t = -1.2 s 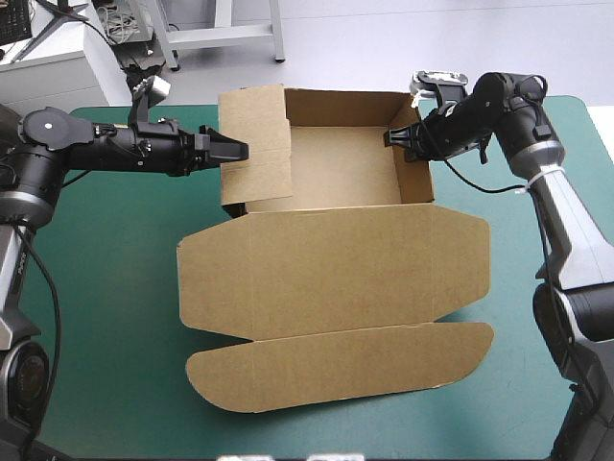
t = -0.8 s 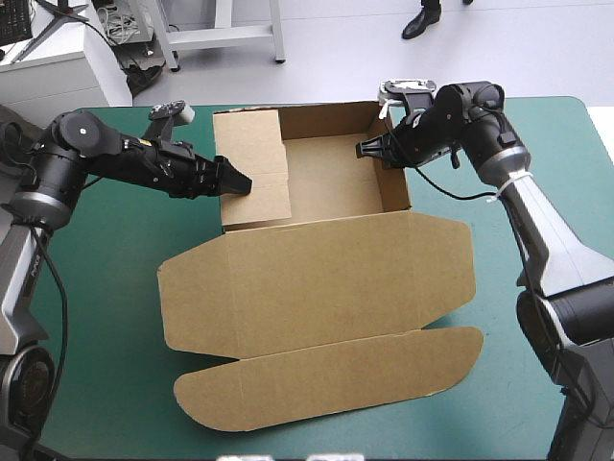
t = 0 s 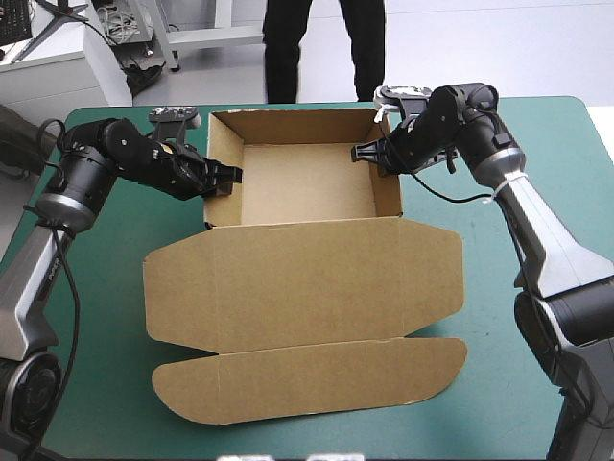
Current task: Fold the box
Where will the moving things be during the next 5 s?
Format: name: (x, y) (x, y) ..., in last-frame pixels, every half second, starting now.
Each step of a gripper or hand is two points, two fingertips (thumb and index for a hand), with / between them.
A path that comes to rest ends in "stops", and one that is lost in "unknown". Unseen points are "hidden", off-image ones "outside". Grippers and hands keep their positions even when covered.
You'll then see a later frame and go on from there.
brown cardboard box: (303, 272) (309, 282) (321, 302) (319, 322) (322, 325) (322, 325) (322, 325) (322, 325) (321, 326) (318, 329) (369, 297)
left gripper: (230, 187)/(228, 193) (225, 203)/(222, 208) (238, 225)/(234, 228) (245, 238)/(240, 240) (262, 238)/(257, 240) (254, 171)/(248, 173) (167, 131)/(161, 134) (116, 206)/(110, 209) (110, 287)/(104, 289) (120, 354)/(114, 356) (123, 376)/(117, 377)
right gripper: (380, 174)/(386, 173) (382, 185)/(388, 184) (392, 204)/(397, 204) (394, 230)/(400, 229) (392, 226)/(404, 224) (385, 165)/(419, 163) (393, 177)/(428, 176) (384, 206)/(419, 204) (379, 218)/(406, 216) (380, 224)/(392, 222) (441, 202)/(448, 201)

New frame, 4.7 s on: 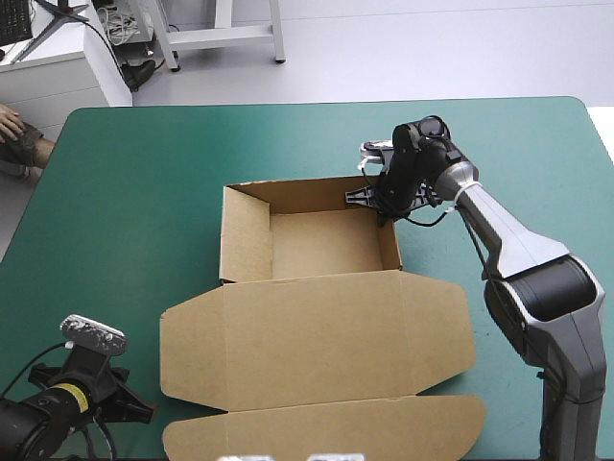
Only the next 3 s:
brown cardboard box: (318, 329) (408, 285) (524, 265) (532, 271) stops
right gripper: (380, 226)/(388, 224) (452, 198)/(459, 197) outside outside outside outside (539, 318)/(580, 327)
human hand: (19, 114)/(25, 129) (18, 119)/(24, 133) (22, 124)/(26, 138) (19, 128)/(16, 143) outside outside outside

